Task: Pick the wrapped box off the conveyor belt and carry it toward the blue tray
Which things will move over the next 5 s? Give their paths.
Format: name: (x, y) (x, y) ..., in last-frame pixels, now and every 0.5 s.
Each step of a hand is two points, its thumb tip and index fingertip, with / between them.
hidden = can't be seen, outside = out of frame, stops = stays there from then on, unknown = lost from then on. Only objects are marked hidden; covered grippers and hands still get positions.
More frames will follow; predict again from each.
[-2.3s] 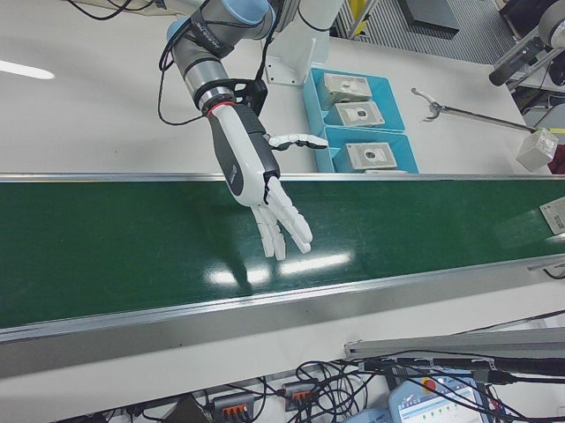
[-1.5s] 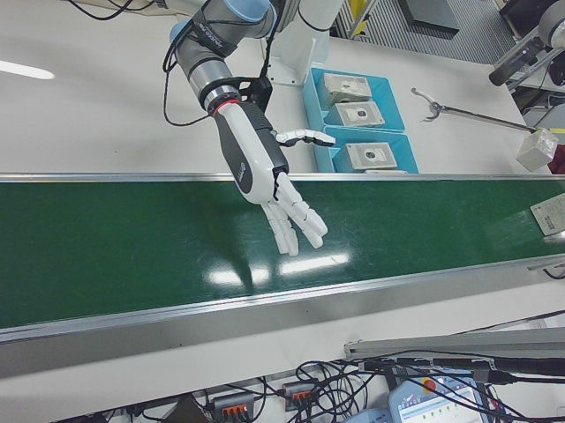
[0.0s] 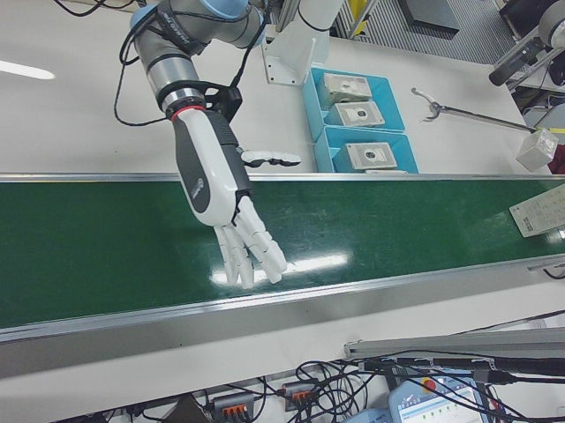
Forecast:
wrapped white box: (546, 210) (541, 209) (536, 209) (531, 209) (526, 210) (519, 211) (510, 211) (500, 211) (491, 212) (482, 212) (473, 212)
white five-fingered robot hand: (300, 160)/(285, 268) (308, 162)/(299, 276) (316, 163)/(313, 285) (326, 161)/(329, 287) (338, 148)/(346, 267) (339, 141)/(349, 261) (340, 141)/(352, 256) (341, 142)/(355, 252) (341, 144)/(356, 250) stops

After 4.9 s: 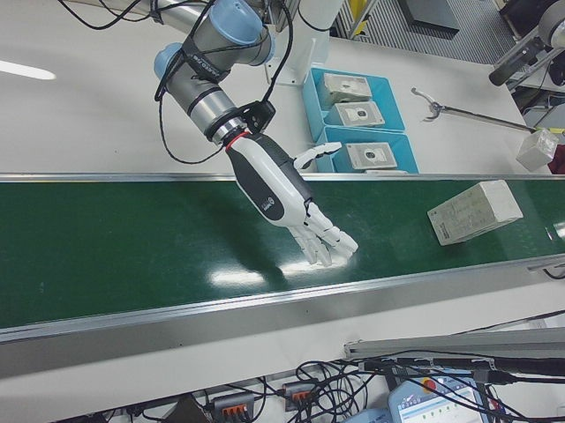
wrapped white box: (476, 212) (467, 213) (457, 213) (447, 214) (436, 214) (426, 214) (417, 215) (407, 215) (396, 215) (384, 216) (377, 210)
white five-fingered robot hand: (341, 145)/(358, 247) (341, 145)/(358, 247) (341, 145)/(358, 247) (341, 146)/(357, 247) (340, 147)/(356, 248) (340, 148)/(356, 250) (341, 150)/(356, 251) (344, 153)/(359, 252) (349, 157)/(365, 255) (355, 162)/(370, 257) (360, 162)/(371, 248)

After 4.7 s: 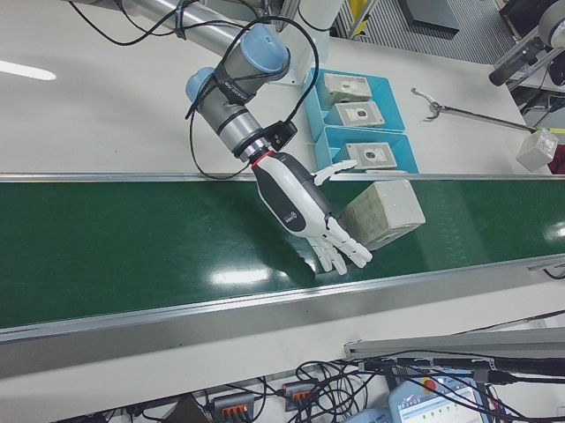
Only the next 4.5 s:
wrapped white box: (380, 216) (374, 207) (368, 198) (368, 181) (388, 140) (408, 99) (405, 103) (391, 134) (383, 152) (385, 153)
white five-fingered robot hand: (357, 163)/(372, 257) (362, 161)/(371, 242) (367, 160)/(370, 228) (375, 150)/(374, 207) (392, 110)/(396, 164) (409, 69)/(418, 121) (417, 59)/(435, 112) (420, 65)/(450, 121) (421, 69)/(458, 124) (420, 70)/(459, 120)

